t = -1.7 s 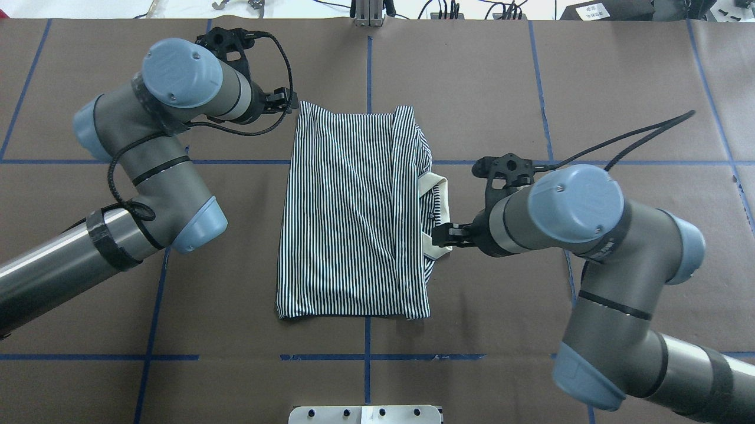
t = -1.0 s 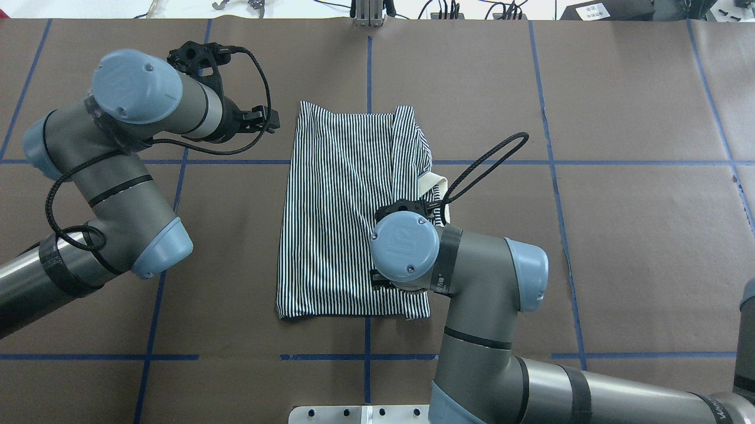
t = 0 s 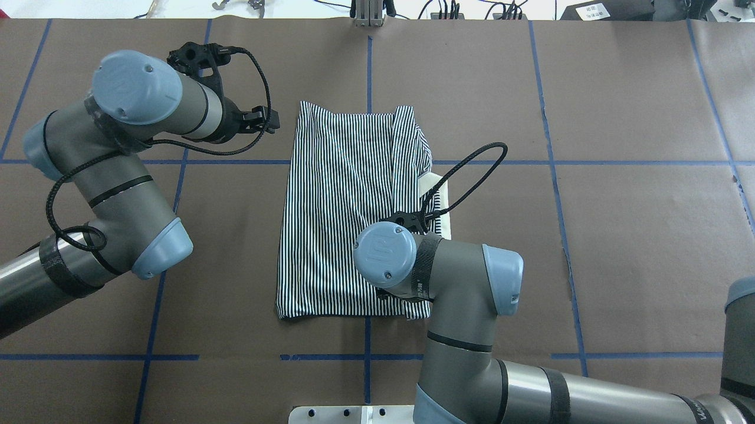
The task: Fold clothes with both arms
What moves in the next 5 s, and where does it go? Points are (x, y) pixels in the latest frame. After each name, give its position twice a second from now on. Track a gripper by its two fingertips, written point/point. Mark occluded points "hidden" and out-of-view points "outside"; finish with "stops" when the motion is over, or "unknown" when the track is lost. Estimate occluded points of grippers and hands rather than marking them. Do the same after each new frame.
robot's right gripper: (403, 294)/(447, 286) (412, 291)/(456, 284) (428, 285)/(472, 277) (460, 287)/(506, 278) (413, 265)/(460, 254) (388, 256)/(432, 245) (399, 259)/(442, 248) (405, 261)/(447, 250) (409, 260)/(451, 249) (426, 255)/(468, 244) (455, 253)/(500, 242)

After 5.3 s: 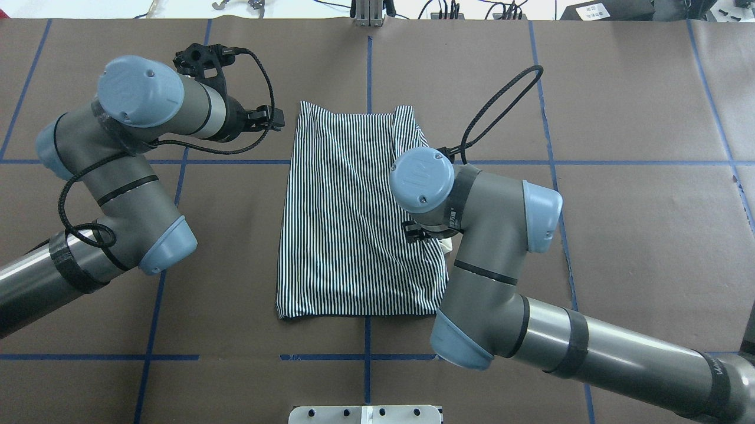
robot's right gripper: (430, 238)/(473, 225) (405, 217)/(446, 206) (412, 217)/(453, 206) (430, 216)/(470, 205) (472, 212)/(514, 199) (437, 170)/(479, 157) (393, 137)/(433, 125) (394, 142)/(432, 130) (403, 147)/(440, 133) (426, 133)/(463, 119) (460, 106)/(499, 91)

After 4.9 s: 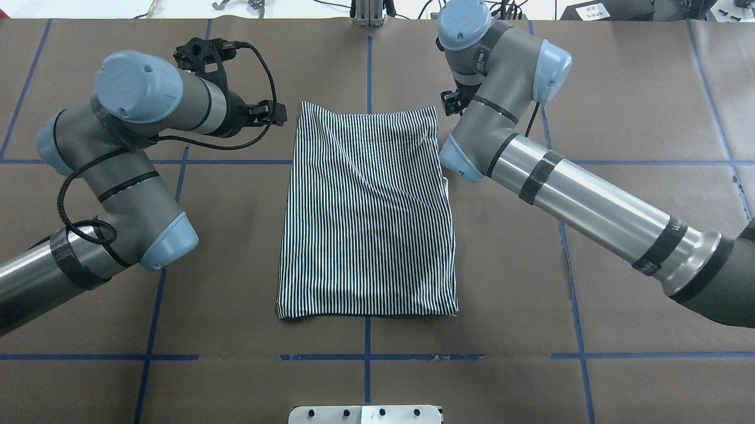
robot's left gripper: (238, 128)/(281, 121) (231, 151)/(273, 139) (234, 234)/(273, 210) (265, 311)/(304, 284) (263, 309)/(302, 283) (266, 309)/(304, 284) (275, 305)/(306, 284) (292, 296)/(294, 294) (296, 290)/(297, 289) stops
robot's right gripper: (461, 112)/(499, 96) (437, 107)/(480, 97) (436, 163)/(483, 159) (432, 181)/(480, 181) (431, 181)/(478, 181) (431, 181)/(479, 181) (431, 181)/(479, 180) (432, 181)/(480, 181) (427, 192)/(476, 198) (405, 261)/(448, 285) (402, 290)/(438, 322)

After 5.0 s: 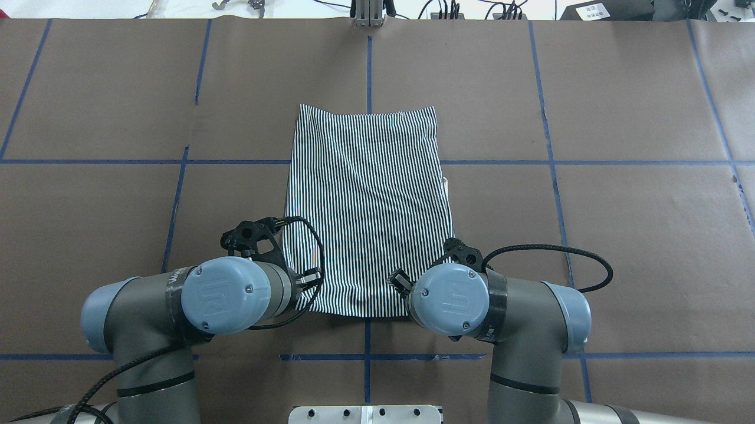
black and white striped shirt: (368, 214) (368, 214) (368, 214) (368, 214) (368, 214) (368, 214) (370, 218) (370, 220) (370, 224) (361, 257) (354, 255)
robot's left gripper: (297, 287)/(299, 286) (297, 287)/(299, 286) (297, 287)/(299, 286) (297, 287)/(299, 286) (297, 287)/(299, 286) (297, 287)/(299, 287) (297, 287)/(299, 287) (297, 287)/(299, 286) (300, 290)/(301, 289) (300, 336)/(302, 335) (298, 352)/(300, 351)
robot's right gripper: (402, 290)/(438, 322) (403, 283)/(438, 314) (393, 277)/(426, 308) (396, 279)/(429, 310) (402, 282)/(435, 313) (405, 288)/(436, 317) (411, 298)/(426, 312) (414, 303)/(416, 304) (411, 300)/(412, 301) (407, 325)/(410, 327) (400, 323)/(402, 325)

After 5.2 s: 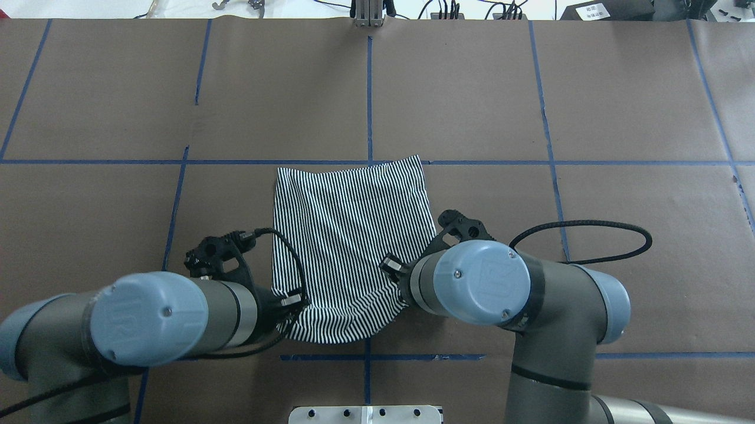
black and white striped shirt: (352, 249) (354, 225) (349, 217) (349, 208) (348, 203) (348, 203) (348, 203) (349, 201) stops
robot's left gripper: (292, 318)/(294, 317) (280, 226)/(282, 225) (282, 206)/(283, 205) (271, 163)/(284, 156) (214, 99)/(252, 82) (189, 85)/(229, 70) (140, 66)/(182, 55) (130, 63)/(171, 53) (130, 64)/(172, 54) (111, 51)/(153, 42) outside/(11, 27)
robot's right gripper: (401, 289)/(403, 290) (381, 196)/(382, 197) (374, 169)/(376, 170) (374, 139)/(380, 144) (389, 79)/(420, 100) (400, 79)/(439, 96) (370, 136)/(413, 139) (384, 159)/(423, 152) (413, 130)/(451, 121) (466, 73)/(507, 63) (627, 52)/(671, 45)

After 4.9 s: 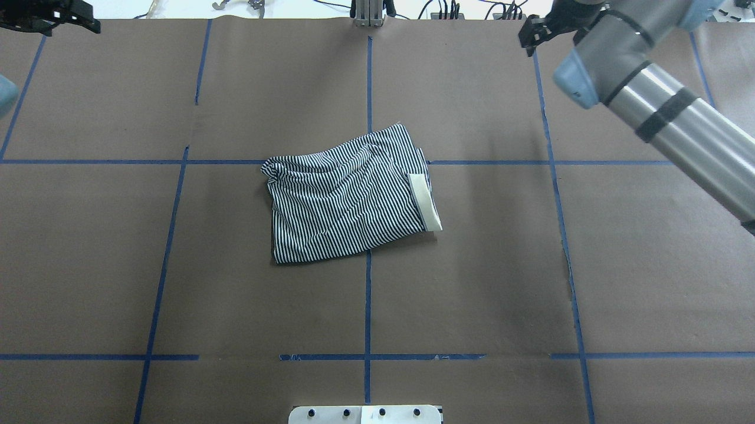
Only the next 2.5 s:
robot's left gripper: outside/(46, 27) outside outside outside outside outside
robot's right gripper: (588, 49)/(632, 41) outside outside outside outside outside

